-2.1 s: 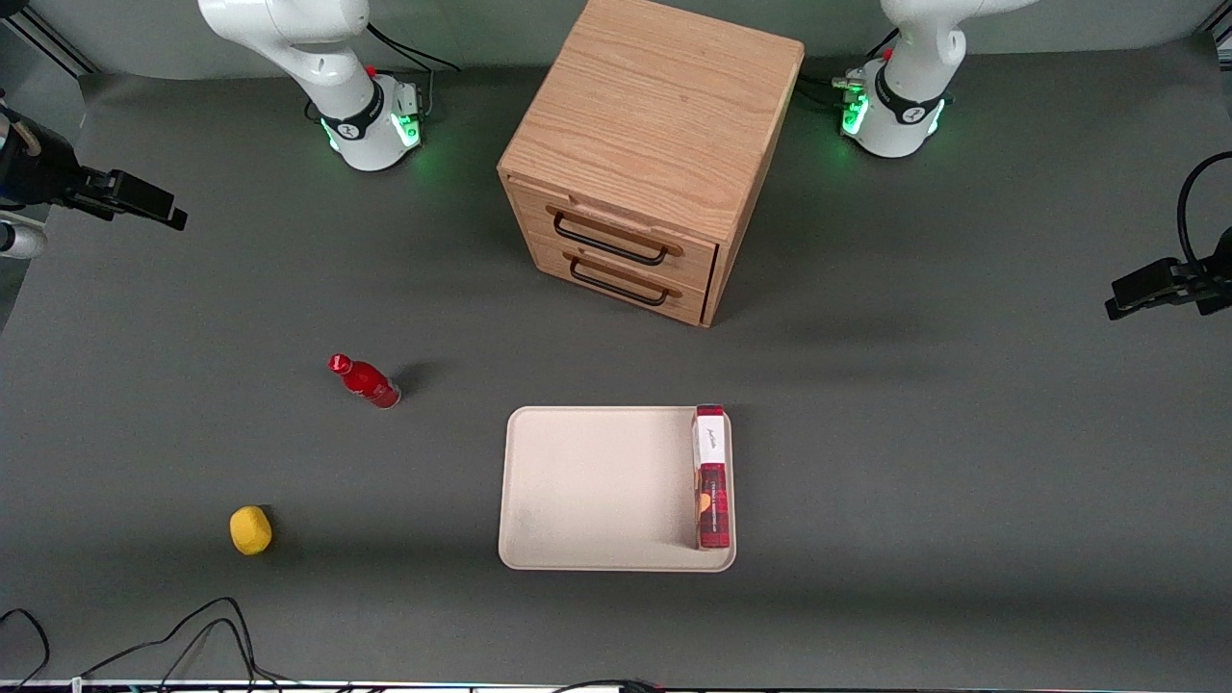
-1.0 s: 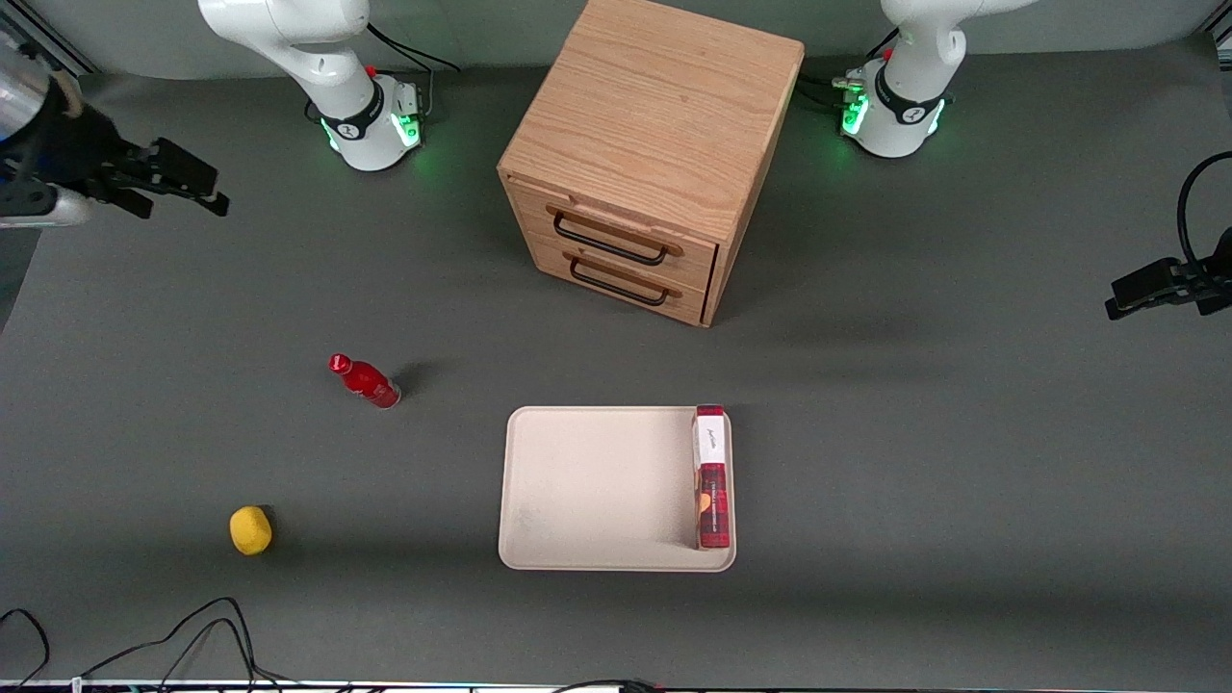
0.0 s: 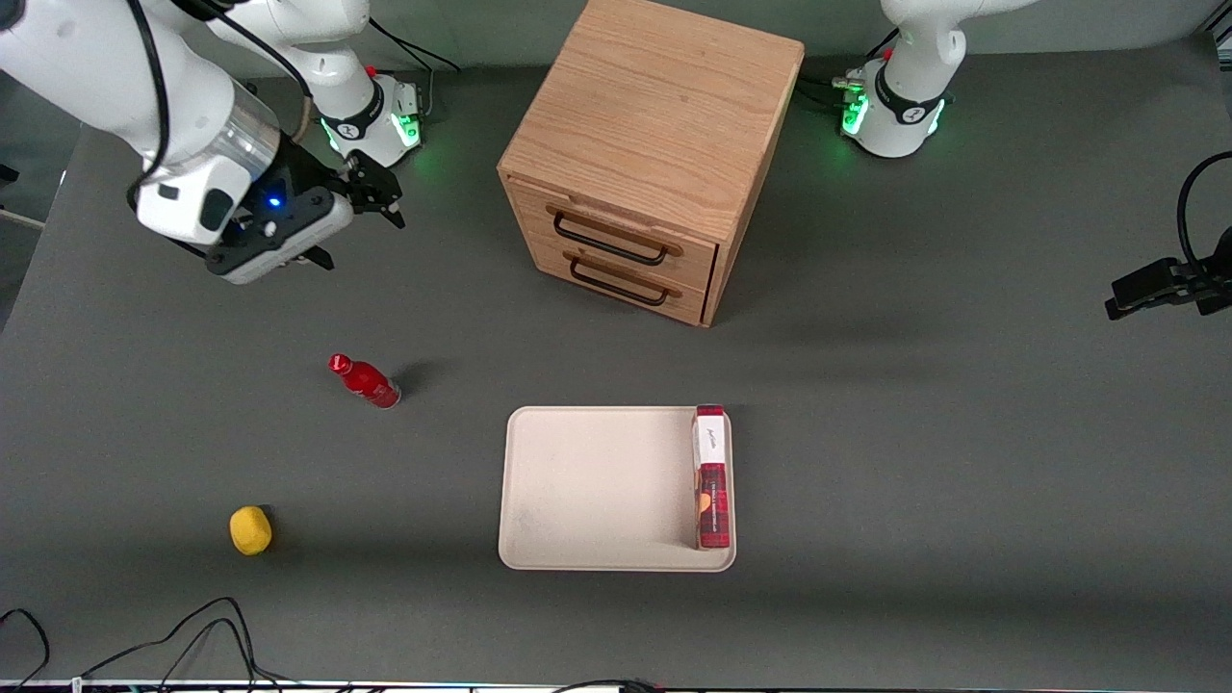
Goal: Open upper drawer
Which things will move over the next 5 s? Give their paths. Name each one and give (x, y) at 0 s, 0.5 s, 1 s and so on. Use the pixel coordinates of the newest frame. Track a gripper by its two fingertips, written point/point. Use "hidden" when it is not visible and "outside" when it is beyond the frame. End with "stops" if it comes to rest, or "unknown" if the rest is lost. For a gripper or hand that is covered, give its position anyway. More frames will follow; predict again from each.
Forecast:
gripper: (334, 263)/(399, 224) (417, 294)/(471, 243) (498, 305)/(540, 249) (571, 281)/(602, 224) (574, 287)/(604, 231) (576, 292)/(606, 238) (576, 292)/(606, 239) (579, 292)/(607, 239) (584, 297)/(612, 245) (583, 304)/(611, 252) (578, 316)/(606, 264)

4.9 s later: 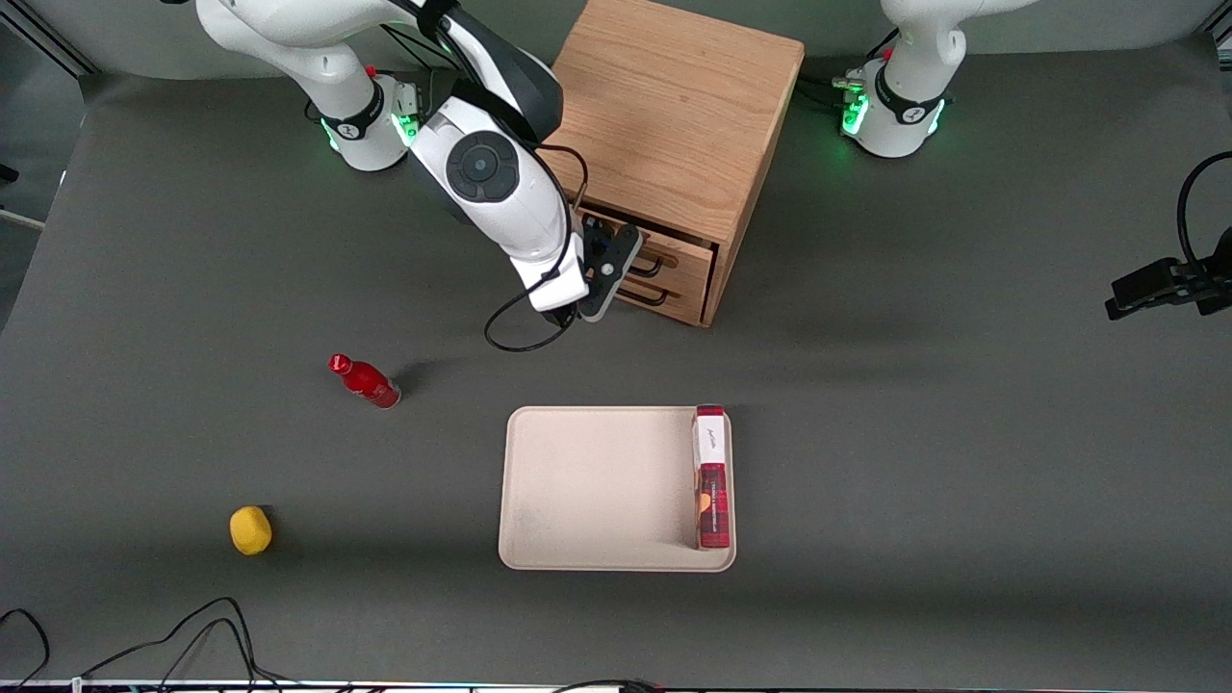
upper wooden drawer with black handle: (637, 177) (633, 188) (629, 199) (624, 210) (618, 221) (613, 234) (606, 248) (600, 262) (591, 280) (585, 291) (581, 298)
gripper: (578, 314)/(606, 262) (577, 326)/(606, 274) (571, 338)/(601, 287) (564, 353)/(596, 301) (559, 367)/(590, 315) (550, 383)/(583, 331) (538, 400)/(572, 348) (526, 414)/(562, 362) (516, 436)/(552, 383) (503, 450)/(541, 397) (496, 454)/(535, 402)

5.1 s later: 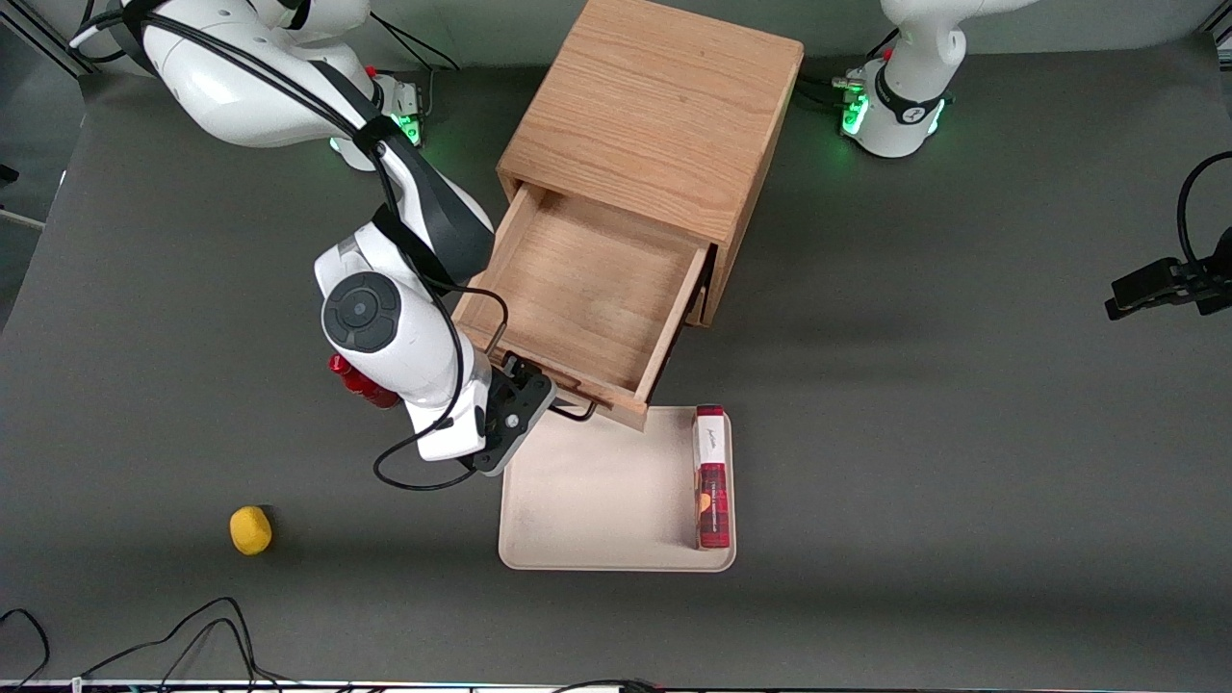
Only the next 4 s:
gripper: (494, 453)/(532, 400) (484, 444)/(523, 391) (475, 433)/(517, 380) (436, 419)/(485, 368) (381, 324)/(442, 279) (274, 272)/(345, 245) (201, 277)/(266, 279) (151, 281)/(220, 285) (116, 255)/(187, 259)

